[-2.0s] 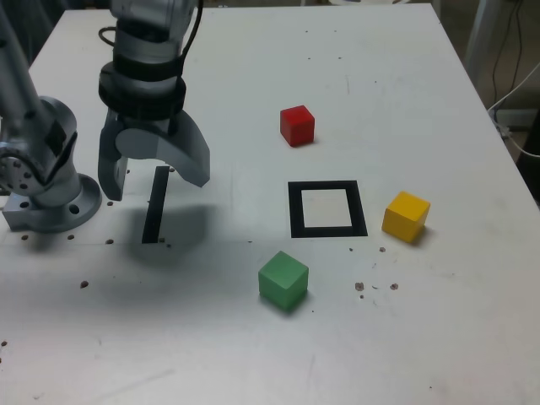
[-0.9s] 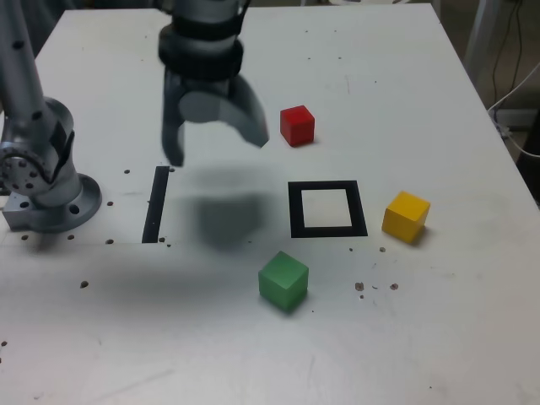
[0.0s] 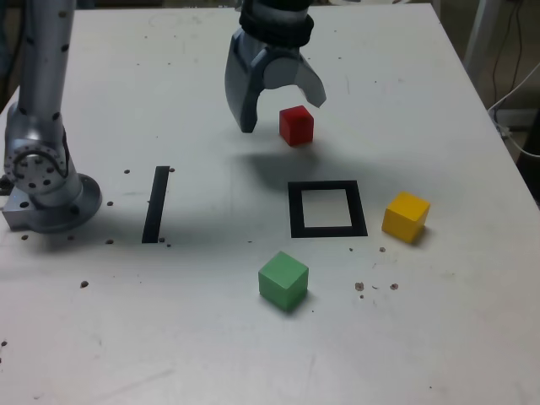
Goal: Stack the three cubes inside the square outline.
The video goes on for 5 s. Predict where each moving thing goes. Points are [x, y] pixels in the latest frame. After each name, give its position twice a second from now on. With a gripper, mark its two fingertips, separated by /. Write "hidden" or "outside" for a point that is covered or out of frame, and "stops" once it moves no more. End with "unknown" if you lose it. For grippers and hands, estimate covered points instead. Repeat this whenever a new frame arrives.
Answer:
red cube: [297, 126] [297, 126] [297, 126] [295, 127] [294, 131] [301, 137] [311, 155] [317, 173] [323, 187] [329, 193] [330, 195]
gripper: [305, 123]/[245, 122] [316, 130]/[261, 127] [308, 136]/[269, 133] [290, 136]/[273, 134] [289, 136]/[272, 134] [303, 141]/[284, 139] [318, 168]/[297, 165] [321, 180]/[300, 176] [329, 200]/[308, 196] [343, 205]/[311, 197] [370, 208]/[308, 193]

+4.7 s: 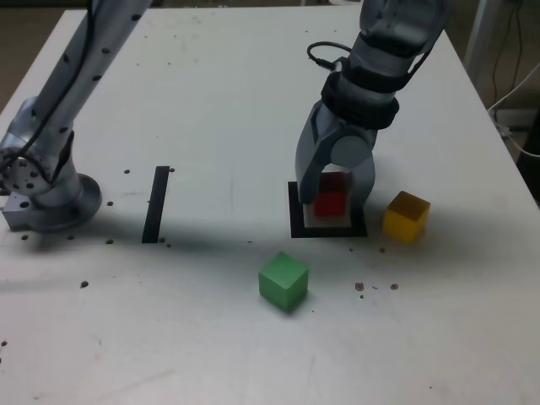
yellow cube: [406, 217] [406, 217] [406, 217] [406, 217] [406, 217] [406, 217] [406, 217] [406, 217] [403, 216] [393, 201] [371, 167]
gripper: [367, 209]/[309, 194] [370, 208]/[306, 192] [368, 174]/[301, 161] [424, 164]/[349, 149] [464, 182]/[386, 158] [456, 215]/[383, 184] [439, 242]/[385, 216] [408, 229]/[388, 219] [409, 229]/[389, 219] [416, 216]/[395, 207] [389, 173]/[367, 167]

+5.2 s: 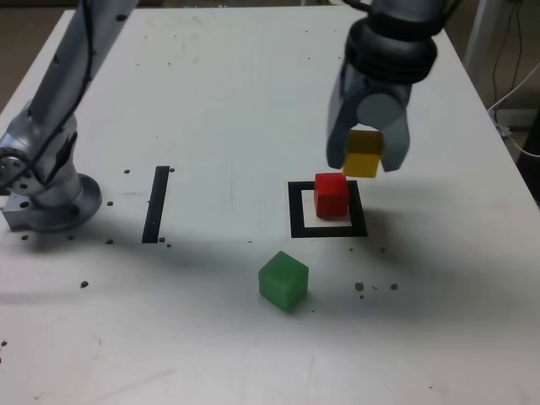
yellow cube: [363, 154] [350, 154] [337, 154] [336, 163] [337, 168] [335, 171] [334, 172] [334, 172] [334, 172] [334, 172] hidden
gripper: [369, 164]/[347, 160] [350, 160]/[328, 157] [341, 164]/[320, 160] [340, 173]/[319, 169] [363, 184]/[319, 174] [383, 187]/[314, 170] [376, 146]/[300, 135] [356, 207]/[271, 180] [326, 255]/[244, 217] [323, 307]/[255, 271] [282, 295]/[262, 284]

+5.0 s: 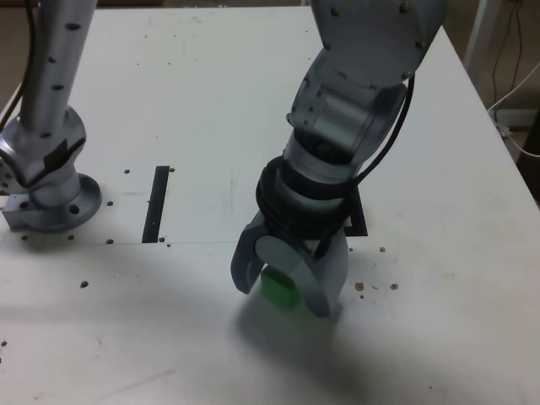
green cube: [283, 280] [281, 281] [281, 271] [303, 204] [328, 146] [339, 137] [337, 148] stops
gripper: [282, 295]/[262, 284] [281, 298]/[261, 287] [285, 296]/[265, 285] [306, 226]/[284, 217] [341, 146]/[319, 142] [345, 154]/[323, 150] [368, 167]/[320, 157] [387, 172]/[311, 154] [324, 131]/[245, 117] [258, 163]/[181, 154] [208, 207]/[134, 194]

